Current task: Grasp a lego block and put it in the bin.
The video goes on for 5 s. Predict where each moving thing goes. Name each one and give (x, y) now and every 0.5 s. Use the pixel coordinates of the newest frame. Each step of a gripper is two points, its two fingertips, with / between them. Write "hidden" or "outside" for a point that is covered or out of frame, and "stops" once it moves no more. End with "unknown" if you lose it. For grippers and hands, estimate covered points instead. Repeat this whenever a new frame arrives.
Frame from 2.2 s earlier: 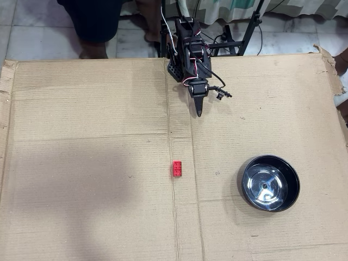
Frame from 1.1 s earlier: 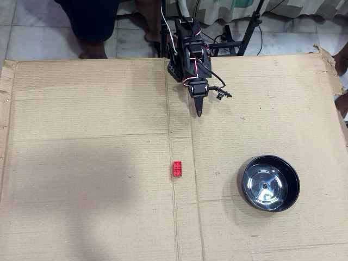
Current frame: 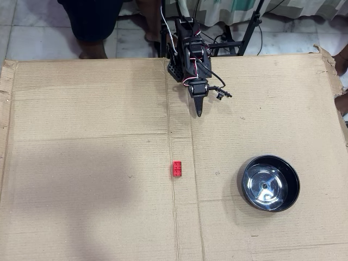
gripper: (198, 117)/(198, 117) (197, 117)/(197, 117) (200, 115)/(193, 116) (204, 117)/(194, 118) (197, 132)/(185, 132) (194, 152)/(172, 149) (185, 170)/(164, 166) (183, 170)/(163, 165) (183, 167)/(163, 162) (185, 169)/(170, 166) (184, 180)/(178, 179)

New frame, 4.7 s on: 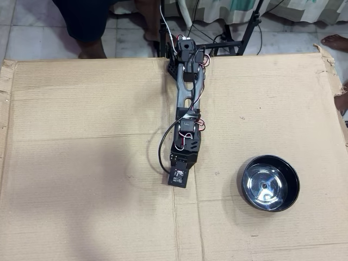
red lego block: hidden hidden hidden (262, 174) (275, 180) (275, 191) (270, 201) stops
gripper: (185, 173)/(176, 171) (183, 180)/(178, 179) (208, 173)/(202, 173) (260, 176)/(253, 178) (285, 183)/(279, 186) (286, 185)/(267, 195) (257, 182)/(236, 188) (216, 156)/(194, 159) (207, 133)/(186, 135) (203, 125)/(183, 127) (198, 121)/(198, 121)

